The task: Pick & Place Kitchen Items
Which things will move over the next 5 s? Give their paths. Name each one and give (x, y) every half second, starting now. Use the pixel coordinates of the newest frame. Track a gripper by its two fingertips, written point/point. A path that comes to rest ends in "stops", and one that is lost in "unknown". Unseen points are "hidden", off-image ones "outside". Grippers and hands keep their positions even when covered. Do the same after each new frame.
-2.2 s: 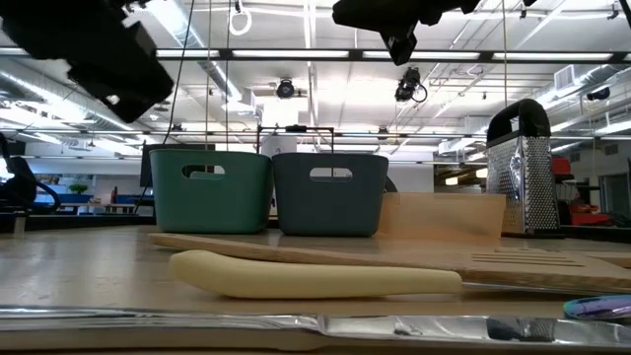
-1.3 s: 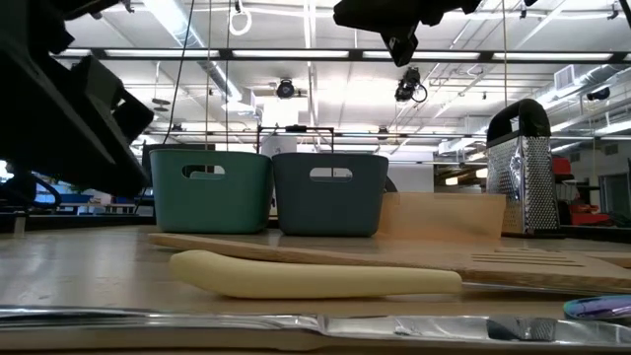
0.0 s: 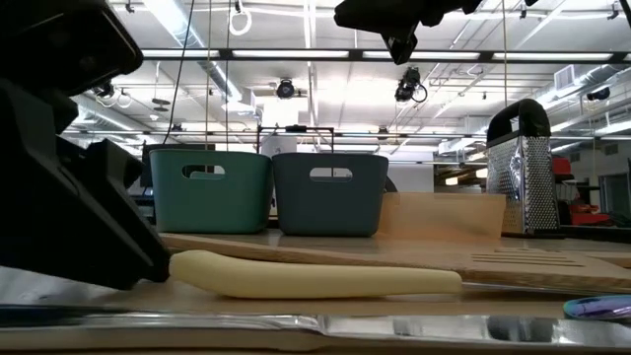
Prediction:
cream-handled knife: (400, 278) (400, 278) (400, 277) (400, 275) (401, 273) (404, 275) (404, 274) (404, 273) (402, 270) (399, 271) (405, 209)
robot's left gripper: (161, 263)/(136, 267) (185, 267)/(159, 275) (205, 264)/(182, 271) (229, 259)/(216, 264) (254, 258)/(246, 263) (289, 276)/(289, 289) (309, 275)/(315, 285) (306, 299)/(314, 312) (306, 312)/(309, 319) (308, 282)/(308, 287) (314, 199)/(312, 197)

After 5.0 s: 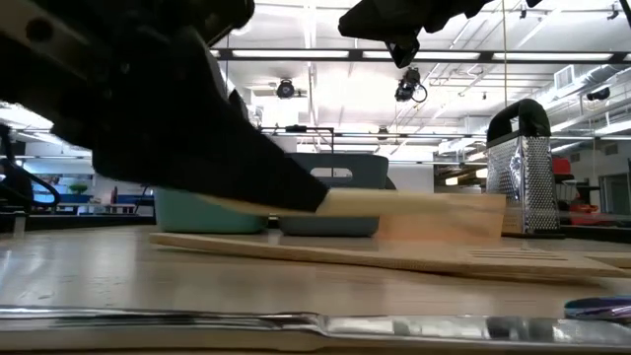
cream-handled knife: (405, 205) (380, 159) (354, 113) (335, 101) (315, 113) (304, 129) (307, 161) (310, 165) (312, 168) hidden hidden
robot's left gripper: (314, 195)/(313, 193) (309, 130)/(309, 125) (300, 98)/(303, 95) (299, 92)/(303, 89) (293, 107)/(299, 106) (288, 122)/(294, 120) (285, 154)/(292, 152) (290, 162)/(297, 160) (293, 162)/(300, 160) (300, 157)/(310, 152) (310, 153)/(314, 151)
robot's right gripper: (342, 23)/(341, 29) (339, 16)/(338, 21) outside outside outside outside outside/(334, 2) (335, 1)/(335, 5) stops

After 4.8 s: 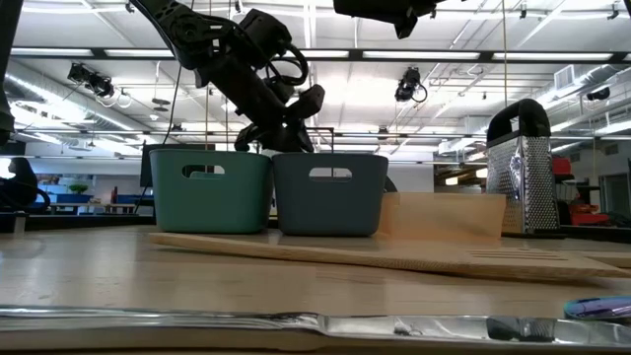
robot's left gripper: (304, 155)/(311, 152) (323, 134)/(327, 132) (335, 99)/(337, 94) (317, 101)/(317, 95) (227, 123)/(218, 116) (198, 157)/(187, 155) (203, 191)/(178, 190) (216, 212)/(181, 216) (213, 254)/(179, 265) (203, 261)/(187, 266) (206, 254)/(191, 258)
robot's right gripper: (335, 2)/(335, 6) (337, 7)/(337, 11) (342, 21)/(342, 25) (356, 40)/(355, 44) (355, 40)/(355, 44) stops

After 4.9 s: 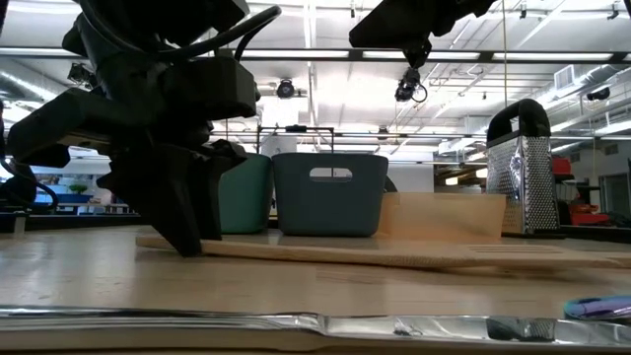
slotted wooden spatula: (385, 255) (365, 242) (369, 231) (355, 117) (249, 31) hidden hidden hidden hidden hidden hidden
robot's left gripper: (204, 256)/(190, 260) (208, 235)/(194, 239) (213, 226)/(200, 228) (211, 162)/(199, 161) (189, 42)/(173, 33) outside outside outside outside outside outside
robot's right gripper: (351, 37)/(351, 41) (351, 37)/(351, 41) (349, 46)/(350, 50) (347, 60)/(348, 63) (346, 70)/(347, 72) (332, 30)/(332, 34) outside outside outside outside outside

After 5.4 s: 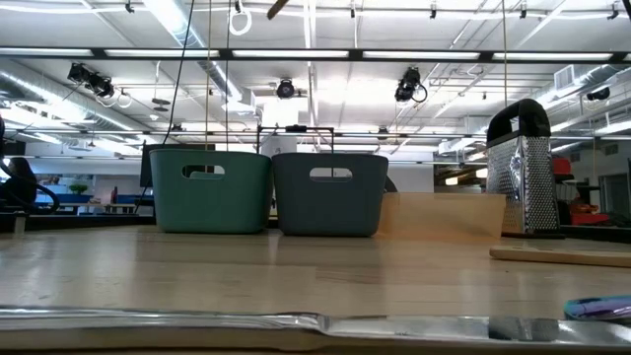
slotted wooden spatula: (279, 5) (279, 5) (281, 6) (300, 7) (334, 11) (377, 29) (392, 65) (412, 94) (431, 128) (437, 146) (448, 158)
robot's right gripper: outside outside outside outside outside outside/(371, 2) (372, 51)/(375, 55) (394, 95)/(398, 97) (411, 130)/(415, 132) (420, 157)/(424, 159) (431, 164)/(435, 165)

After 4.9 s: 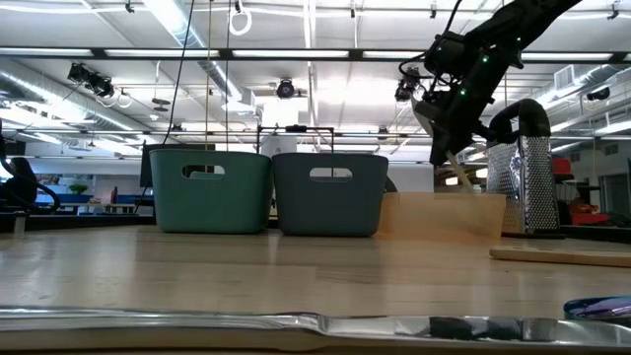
slotted wooden spatula: (448, 155) (448, 169) (444, 199) (446, 203) (448, 207) stops
translucent orange bin: (440, 217) (442, 216) (456, 216) stops
robot's right gripper: (430, 164)/(434, 165) (429, 179)/(434, 180) (423, 179)/(427, 180) (404, 168)/(410, 171) (368, 114)/(369, 121) (372, 9)/(371, 15) (413, 31)/(412, 35) (499, 30)/(497, 35) outside outside outside

